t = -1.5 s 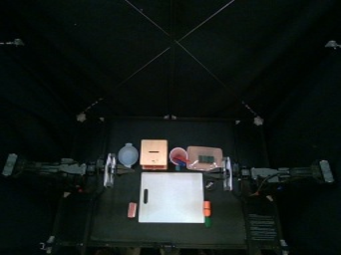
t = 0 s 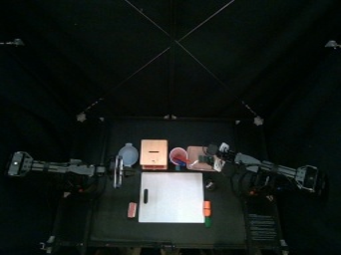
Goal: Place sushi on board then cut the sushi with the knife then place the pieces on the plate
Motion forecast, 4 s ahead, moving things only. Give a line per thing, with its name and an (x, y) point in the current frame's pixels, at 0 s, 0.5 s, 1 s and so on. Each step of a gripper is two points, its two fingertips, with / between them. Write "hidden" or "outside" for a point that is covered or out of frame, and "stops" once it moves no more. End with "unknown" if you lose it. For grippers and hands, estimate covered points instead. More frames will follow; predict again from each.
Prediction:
dark green sushi roll: (206, 159) (206, 159) (206, 159) (206, 159) (206, 159) (205, 160) (202, 165) (197, 175) (186, 183)
robot's right gripper: (209, 163)/(213, 152) (209, 164)/(211, 153) (208, 164)/(211, 153) (208, 165)/(210, 154) (207, 163)/(209, 155) (206, 163)/(209, 155) (199, 174)/(204, 168) (195, 182)/(201, 178) (183, 191)/(191, 187)

